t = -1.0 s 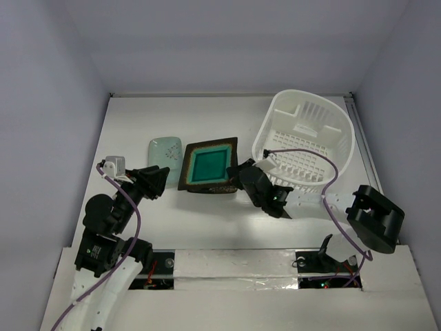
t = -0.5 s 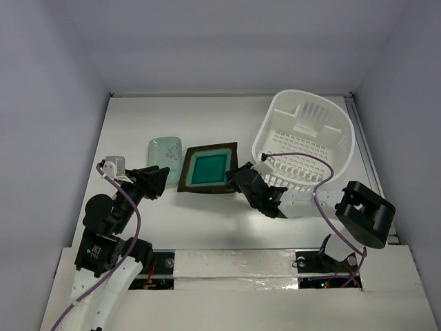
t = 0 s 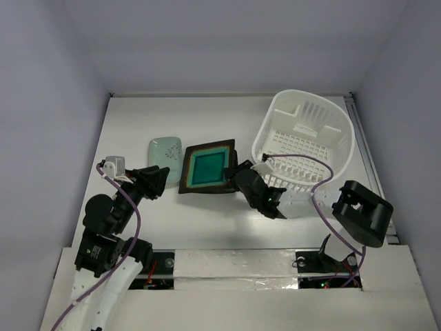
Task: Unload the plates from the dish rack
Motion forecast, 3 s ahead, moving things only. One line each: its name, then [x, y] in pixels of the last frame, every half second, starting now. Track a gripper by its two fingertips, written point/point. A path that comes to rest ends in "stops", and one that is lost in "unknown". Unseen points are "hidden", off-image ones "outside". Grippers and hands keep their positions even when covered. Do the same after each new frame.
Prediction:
left gripper: [158, 166]/[169, 168] [158, 166]/[169, 168] [158, 166]/[169, 168] [156, 166]/[170, 169] [152, 166]/[173, 169] [147, 163]/[170, 166] [137, 155]/[161, 159]
right gripper: [225, 170]/[229, 180] [224, 172]/[227, 181] [222, 177]/[227, 176] [222, 173]/[229, 178] [235, 169]/[239, 177] [284, 155]/[288, 161] [322, 158]/[326, 163]

